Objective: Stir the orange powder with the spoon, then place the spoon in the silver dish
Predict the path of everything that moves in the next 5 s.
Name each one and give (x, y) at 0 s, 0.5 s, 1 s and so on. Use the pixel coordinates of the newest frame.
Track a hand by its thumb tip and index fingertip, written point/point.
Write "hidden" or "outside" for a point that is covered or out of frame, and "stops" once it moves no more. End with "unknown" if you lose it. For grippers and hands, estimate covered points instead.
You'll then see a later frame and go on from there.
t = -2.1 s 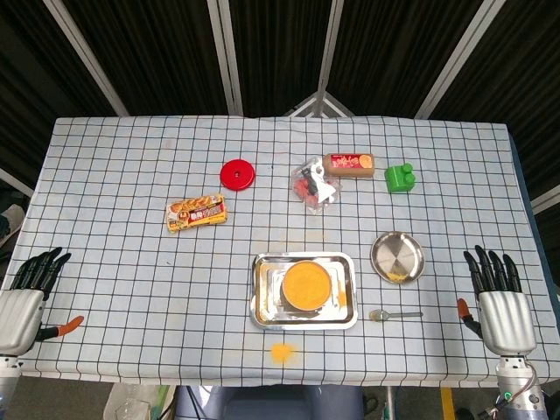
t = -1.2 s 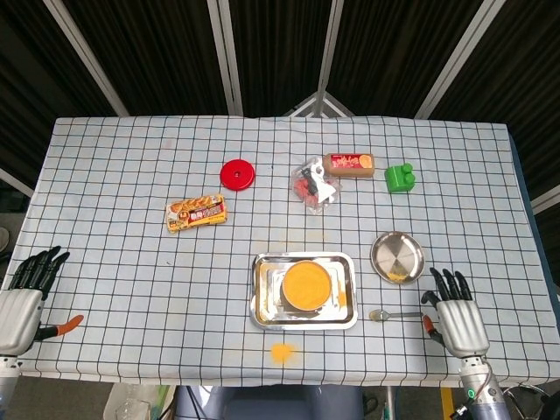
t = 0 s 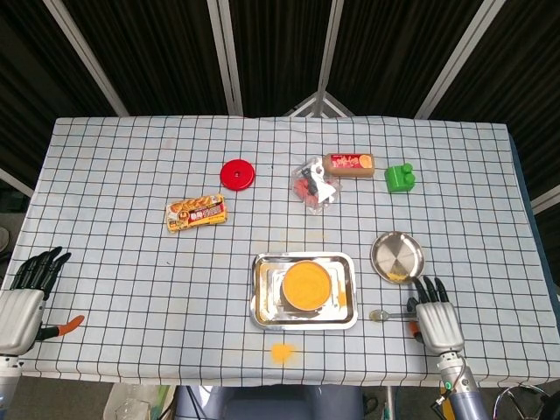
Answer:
metal spoon: (393, 315) (393, 316) (394, 318) (390, 309) (368, 296) (337, 286) (329, 281) (325, 284) stops
right robot hand: (412, 322)/(409, 309) (409, 320)/(409, 312) (411, 320)/(409, 312) (408, 311)/(408, 304) (386, 296)/(386, 289) (358, 285)/(356, 278) (349, 281)/(347, 273) (342, 283)/(340, 275) (338, 283)/(336, 275) (338, 286)/(336, 278) (339, 289)/(338, 283)

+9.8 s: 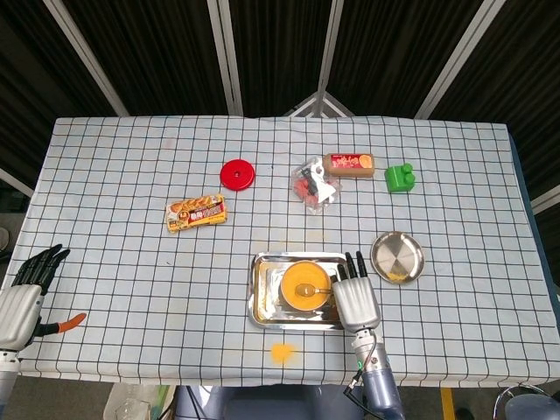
metal spoon: (319, 291) (319, 293) (319, 295) (318, 291) (318, 283) (319, 279) (321, 276) (324, 272) (325, 270) (323, 276) (320, 279)
right robot hand: (336, 292)/(334, 283) (336, 293)/(334, 283) (336, 293)/(334, 283) (335, 290)/(333, 282) (334, 284)/(332, 277) (331, 281)/(328, 273) (328, 279)/(324, 272) (327, 276)/(324, 269) (328, 274)/(324, 267) (326, 280)/(322, 273) (324, 281)/(320, 274)

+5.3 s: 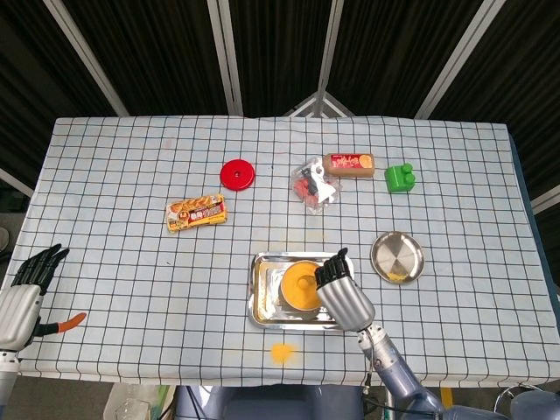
right robot hand: (323, 283)/(318, 276) (327, 276)/(324, 270) (321, 286)/(316, 279) (316, 291)/(311, 284) (319, 292)/(314, 286) (319, 294)/(315, 288) (320, 288)/(315, 282) (319, 284)/(314, 277) (321, 287)/(316, 281) (323, 289)/(319, 283) (322, 283)/(317, 276)

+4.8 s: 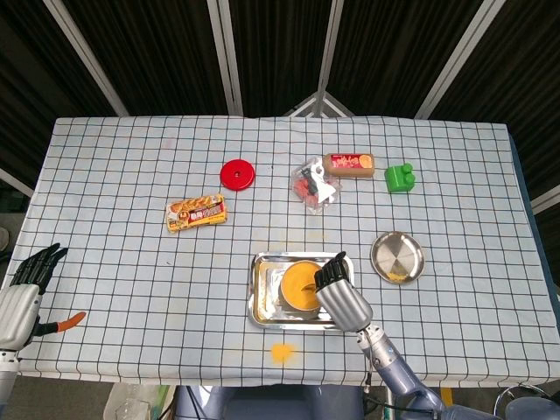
metal spoon: (322, 283) (321, 277) (321, 273) (320, 275) (321, 281) (328, 284) (329, 285) (328, 282) (330, 278) (371, 248) (403, 257)
right robot hand: (322, 285)/(318, 279) (321, 279)/(317, 273) (321, 275)/(317, 267) (320, 277)/(315, 270) (321, 284)/(317, 277) (329, 288)/(325, 281) (330, 287)/(326, 281) (329, 283)/(325, 276) (331, 280)/(327, 274) (375, 249)/(373, 242) (409, 257)/(406, 250)

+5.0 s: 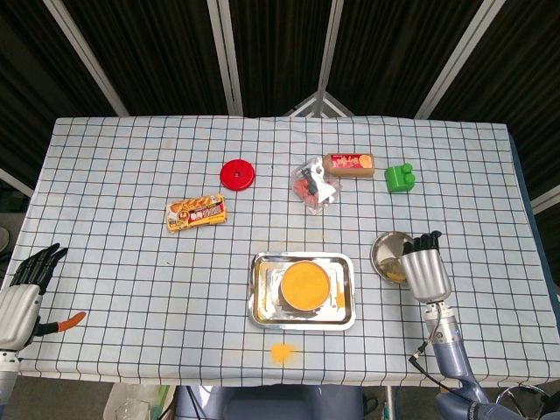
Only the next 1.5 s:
right robot hand: (409, 257)/(406, 250) (413, 259)/(410, 251) (422, 262)/(419, 229) (454, 290)/(449, 244)

